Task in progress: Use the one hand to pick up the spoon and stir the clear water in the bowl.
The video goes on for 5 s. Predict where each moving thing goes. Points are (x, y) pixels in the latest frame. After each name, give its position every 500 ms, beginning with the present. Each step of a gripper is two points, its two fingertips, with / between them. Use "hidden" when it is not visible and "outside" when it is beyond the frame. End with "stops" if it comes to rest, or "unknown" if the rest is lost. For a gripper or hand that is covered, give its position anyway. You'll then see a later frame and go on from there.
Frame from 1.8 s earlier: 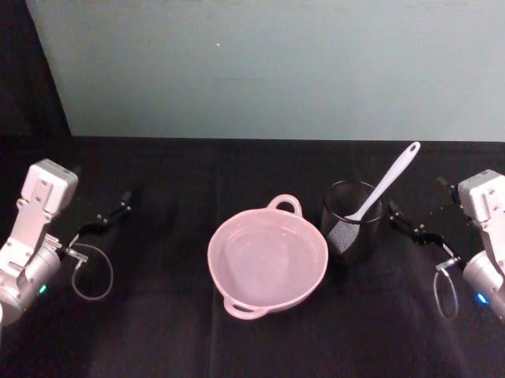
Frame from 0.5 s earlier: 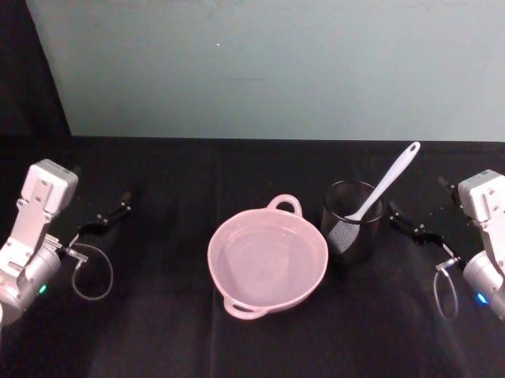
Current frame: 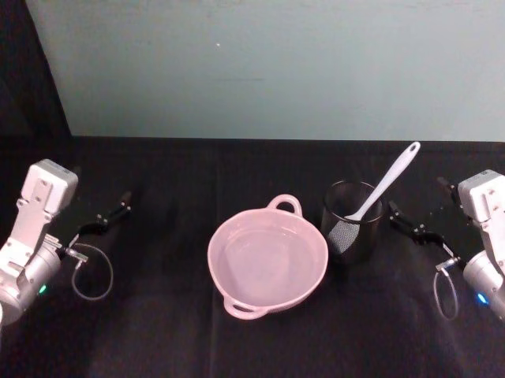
white silicone spoon: (373, 198) (373, 198) (373, 198) (373, 198) (373, 198) (373, 198) (373, 198) (373, 198) (374, 198) (376, 186) (377, 166)
robot's right gripper: (394, 208)/(439, 185) (394, 208)/(439, 185) (394, 208)/(439, 185) (398, 210)/(444, 186) (417, 199)/(468, 184) (399, 180)/(434, 180) (396, 155)/(419, 166) (391, 144)/(410, 154) (394, 147)/(404, 152) (405, 150)/(408, 152) (386, 118)/(391, 116)

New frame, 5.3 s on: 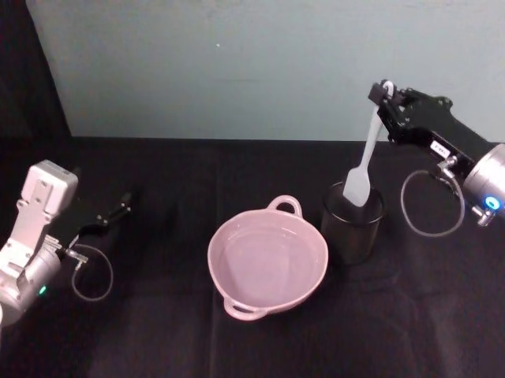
white silicone spoon: (369, 146) (371, 122) (371, 123) (323, 139) (275, 156) (252, 195) (244, 217) (247, 208) (271, 202) (283, 208) (269, 207)
robot's right gripper: (374, 93)/(380, 90) (373, 68)/(379, 65) (373, 68)/(379, 65) (352, 73)/(357, 69) (267, 105)/(273, 101) (241, 148)/(246, 144) (232, 169)/(237, 165) (230, 160)/(236, 156) (269, 149)/(274, 146) (269, 175)/(274, 171) (223, 187)/(228, 182)

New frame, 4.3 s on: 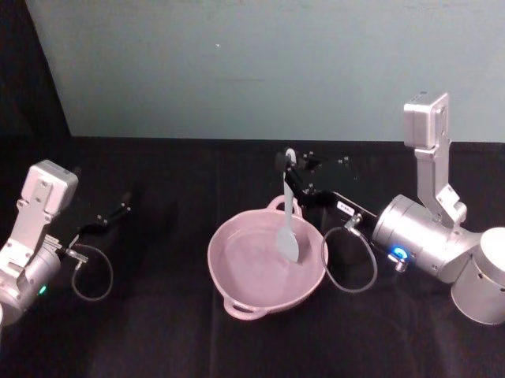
white silicone spoon: (289, 208) (275, 207) (260, 207) (269, 205) (288, 214) (260, 229) (243, 217) (271, 202) (270, 214) (243, 220) (265, 214)
robot's right gripper: (280, 162)/(285, 158) (238, 190)/(243, 185) (221, 173)/(226, 169) (264, 154)/(269, 151) (291, 167)/(296, 163) (241, 192)/(246, 187) (222, 170)/(227, 166) (265, 148)/(270, 144) (267, 171)/(273, 167) (225, 171)/(230, 167) (256, 142)/(262, 138)

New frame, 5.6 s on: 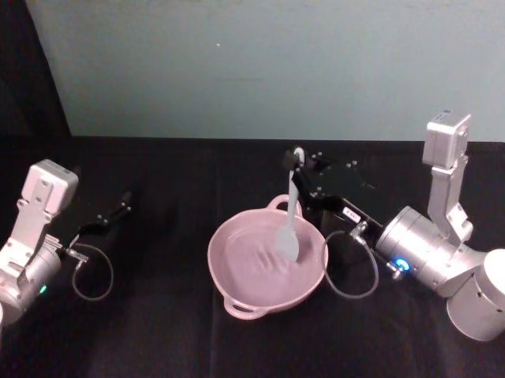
white silicone spoon: (292, 207) (251, 216) (257, 204) (288, 204) (260, 225) (245, 219) (280, 204) (290, 207) (244, 224) (244, 210) (288, 198)
robot's right gripper: (287, 160)/(292, 156) (238, 174)/(243, 169) (250, 153)/(256, 149) (288, 156)/(294, 152) (241, 184)/(247, 180) (227, 170)/(232, 166) (292, 149)/(297, 146) (297, 164)/(302, 161) (229, 182)/(234, 177) (235, 161)/(240, 157) (290, 147)/(296, 144)

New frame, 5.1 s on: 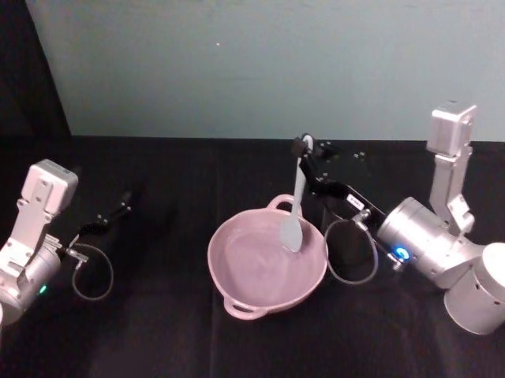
white silicone spoon: (298, 196) (266, 225) (252, 211) (298, 160) (368, 142) (399, 146) (390, 152) (371, 159) (359, 179) (357, 187) (360, 196)
robot's right gripper: (297, 148)/(303, 145) (249, 182)/(255, 177) (231, 167)/(237, 163) (300, 100)/(306, 96) (398, 77)/(404, 75) (422, 91)/(428, 89) (408, 91)/(414, 90) (385, 107)/(390, 106) (374, 127)/(379, 126) (371, 135)/(376, 135) (375, 145)/(380, 145)

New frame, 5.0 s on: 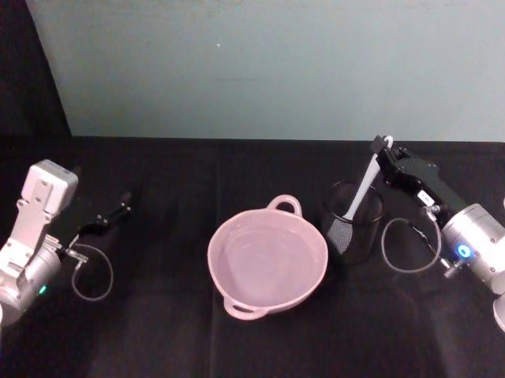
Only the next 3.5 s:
white silicone spoon: (360, 196) (373, 199) (377, 202) stops
robot's right gripper: (375, 145)/(380, 145) (388, 151)/(406, 151) (392, 164)/(425, 167) (411, 201)/(453, 196) (428, 200)/(474, 190) (417, 196)/(461, 185) (418, 191)/(465, 176) (418, 190)/(465, 176)

